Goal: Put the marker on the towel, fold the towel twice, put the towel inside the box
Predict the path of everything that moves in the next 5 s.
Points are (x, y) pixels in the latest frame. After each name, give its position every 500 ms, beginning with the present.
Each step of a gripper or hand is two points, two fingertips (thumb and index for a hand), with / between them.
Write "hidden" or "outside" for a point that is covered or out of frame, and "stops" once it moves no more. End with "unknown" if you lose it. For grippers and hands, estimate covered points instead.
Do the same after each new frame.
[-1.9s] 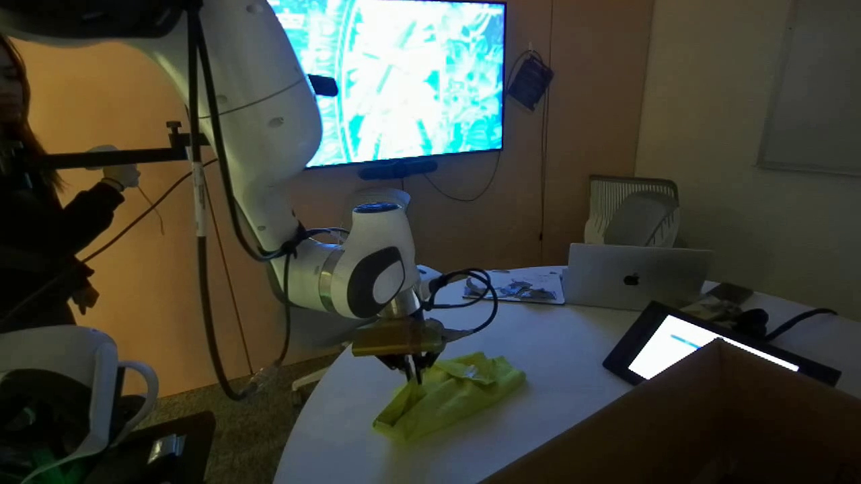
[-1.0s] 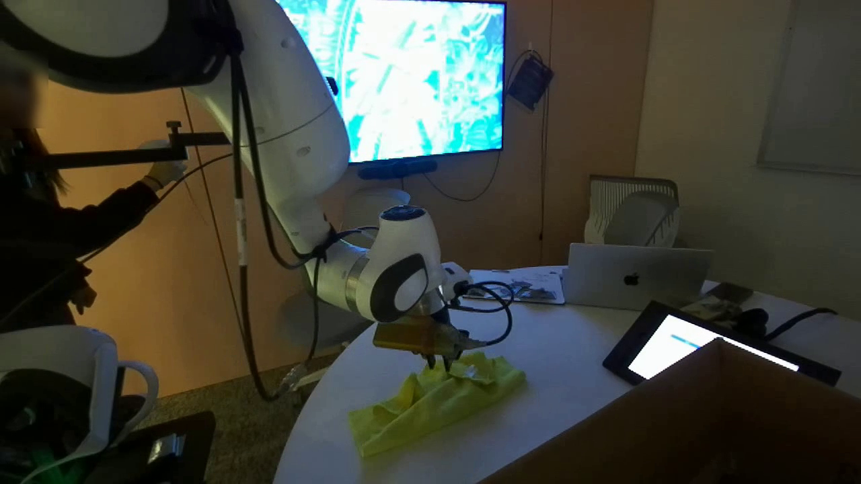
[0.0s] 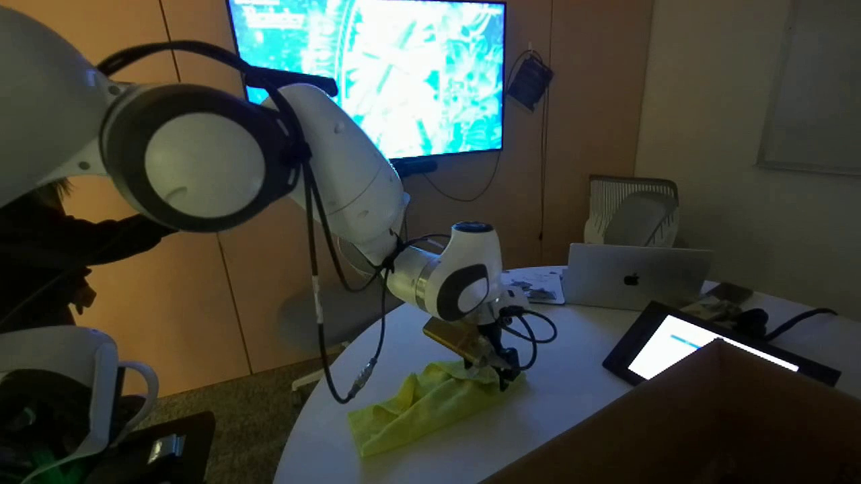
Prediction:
yellow towel: (435, 403) (431, 406) (424, 410) (418, 415) (431, 409) (446, 402) (456, 398) (434, 408) (402, 421) stops
hand on the right: outside outside outside outside outside outside outside outside (81, 172)/(102, 173) (74, 150)/(94, 167) (67, 145)/(95, 148)
hand on the left: (93, 304)/(83, 315) (94, 304)/(85, 315) (90, 309)/(82, 317) (86, 314)/(80, 320) (90, 313)/(83, 320) (94, 312)/(86, 319) (98, 310)/(90, 318) (108, 308)/(98, 317) stops
gripper: (504, 387)/(471, 368) (510, 400)/(478, 377) (499, 397)/(485, 385) (486, 398)/(481, 393) (482, 374)/(477, 368) (500, 349)/(494, 343) (489, 346)/(484, 340) (414, 370)/(409, 364) (371, 407)/(365, 401) (378, 426)/(354, 404) (407, 410)/(371, 378)

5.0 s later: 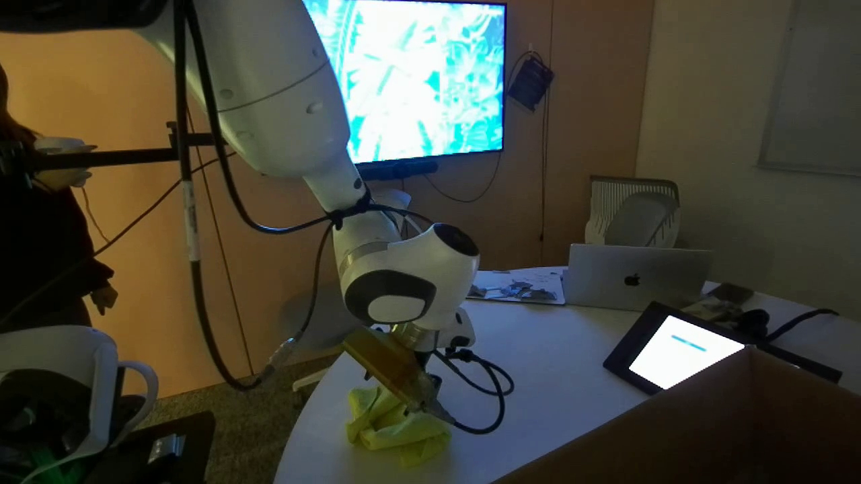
yellow towel: (398, 425) (398, 425) (398, 425) (399, 426) (400, 427) (402, 428) (405, 428) (422, 419) (476, 375) (552, 359) (635, 420)
hand on the right: (67, 145)/(95, 148) (68, 148)/(93, 157) (80, 158)/(102, 174) (93, 175)/(114, 190) (105, 193)/(126, 205) (107, 191)/(129, 200) (97, 162)/(119, 168) (79, 112)/(104, 119) (51, 67)/(78, 75) (11, 7)/(38, 16) outside
gripper: (407, 410)/(371, 378) (411, 411)/(377, 381) (379, 416)/(351, 389) (386, 411)/(359, 385) (393, 428)/(367, 401) (404, 440)/(382, 415) (400, 430)/(393, 421) (414, 411)/(410, 407) (462, 369)/(457, 365) (548, 323)/(542, 319) (700, 301)/(688, 294)

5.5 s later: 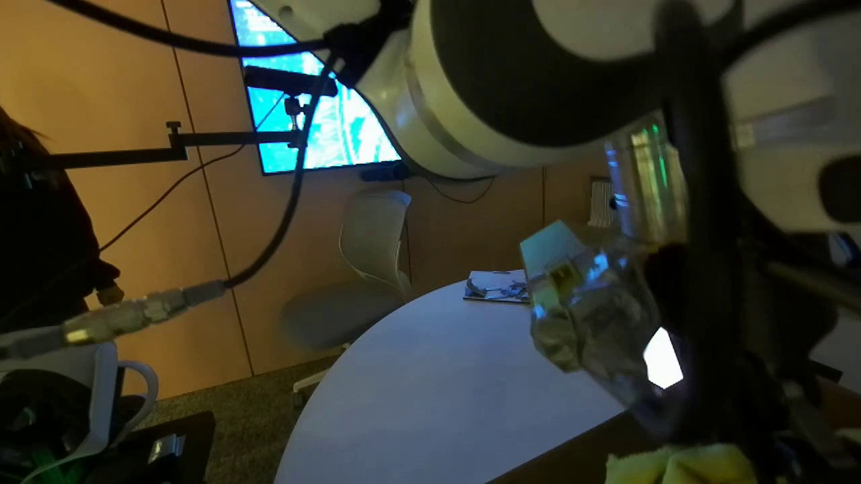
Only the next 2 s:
gripper: outside outside outside outside (700, 386)/(623, 313)

